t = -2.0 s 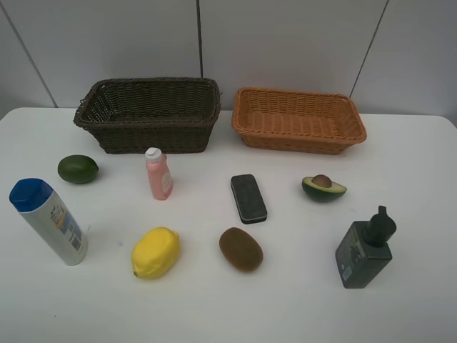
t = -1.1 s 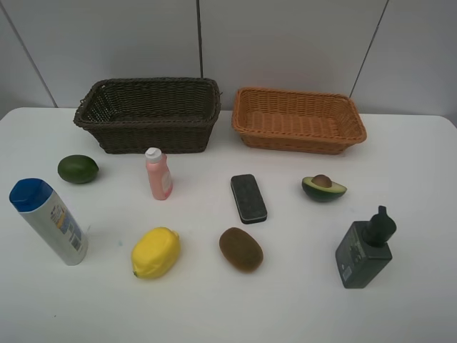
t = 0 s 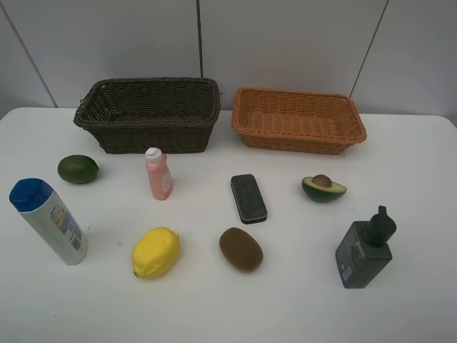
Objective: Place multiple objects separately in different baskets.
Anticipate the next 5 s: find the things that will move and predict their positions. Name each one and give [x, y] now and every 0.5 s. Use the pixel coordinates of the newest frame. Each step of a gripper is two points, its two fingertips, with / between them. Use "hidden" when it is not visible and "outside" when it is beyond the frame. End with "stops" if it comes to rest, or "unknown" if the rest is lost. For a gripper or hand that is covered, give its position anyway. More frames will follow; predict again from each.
white bottle with blue cap: [50, 222] [50, 222] [50, 222] [50, 222] [48, 220] [59, 193] [102, 131] [130, 93] [131, 92] [128, 94] [117, 99]
left gripper: outside outside outside [1, 207]/[49, 213] [18, 225]/[55, 223] [35, 192]/[64, 189] [80, 124]/[106, 122] [108, 85]/[141, 80] [95, 41]/[133, 31] [98, 67]/[143, 64] [118, 131]/[160, 133]

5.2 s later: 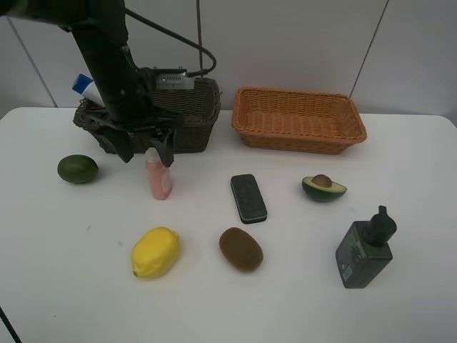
small pink bottle: [159, 175] [157, 176] [154, 157] [161, 123] [180, 112] [182, 115] stops
left gripper: [127, 161]/[168, 166] [141, 176]/[159, 179] [135, 152]/[157, 157] [136, 108]/[165, 112] [135, 83]/[172, 86] [108, 71]/[151, 86] [69, 122]/[90, 141] [61, 153]/[67, 171] [70, 161]/[80, 178] [77, 167]/[94, 184] [78, 169]/[96, 186]

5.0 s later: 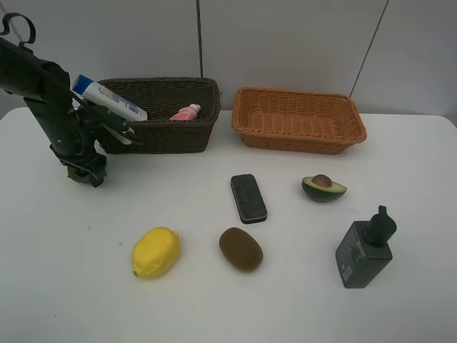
whole dark green lime: [86, 169] [82, 172] [137, 106] [247, 86] [265, 100] [257, 114] stops
yellow lemon: [156, 252] [156, 252] [156, 252] [156, 252] [156, 252] [156, 252] [156, 252] [156, 252] [155, 253] [154, 254] [183, 210]
left gripper: [79, 169]/[96, 186] [70, 171]/[96, 186] [124, 106]/[156, 114] [236, 87]/[262, 93] [253, 95]/[285, 102] [241, 90]/[280, 94] [200, 135]/[238, 147] [152, 195]/[187, 218] [127, 238]/[161, 268] [134, 252]/[166, 279] [166, 210]/[194, 229]

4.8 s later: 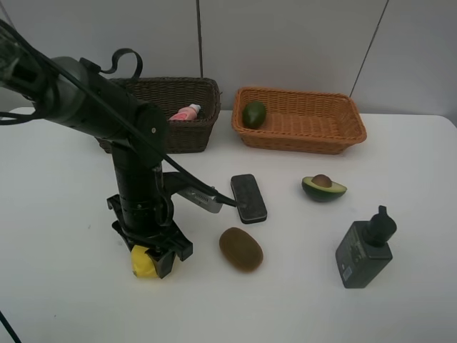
yellow lemon: [154, 254] [228, 143] [268, 97] [279, 104] [280, 107] [279, 109] stops
left gripper: [136, 254]/[161, 277] [211, 142]/[243, 157] [249, 96]/[284, 107] [259, 101]/[294, 111] outside outside outside outside outside outside outside

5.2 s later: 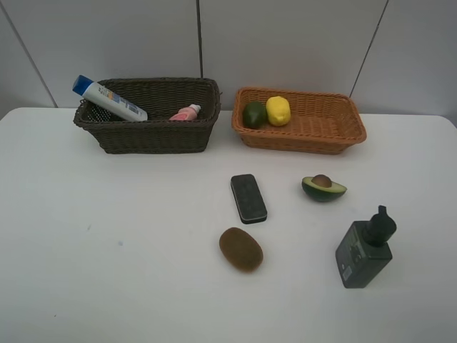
dark square pump bottle: [365, 250] [365, 250] [365, 250] [365, 250] [365, 250] [365, 250] [364, 250] [368, 222] [367, 123] [281, 76] [192, 61]
right gripper: outside [414, 194]/[454, 200] [363, 230]/[436, 233] [346, 228]/[415, 228] [342, 235]/[406, 237] [341, 244]/[400, 250] [342, 248]/[384, 248] [352, 220]/[386, 217] [352, 119]/[387, 113] [270, 74]/[296, 69] [183, 57]/[198, 54]

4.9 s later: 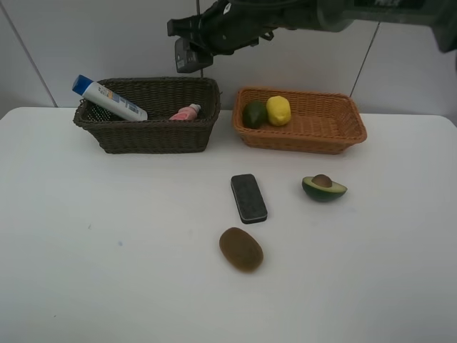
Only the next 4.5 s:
dark square pump bottle: [196, 51] [165, 106] [154, 117] stops
avocado half with pit: [323, 189] [323, 189] [323, 189] [323, 189] [323, 189] [323, 189] [323, 191] [323, 192] [324, 184] [331, 134]
right gripper: [187, 51]/[204, 50] [164, 80]/[171, 70] [197, 92]/[223, 78] [239, 114]/[284, 96] [273, 153]/[313, 132] [301, 186]/[335, 163] [301, 197]/[335, 174] [301, 205]/[334, 183] [303, 194]/[333, 176] [308, 141]/[338, 126]

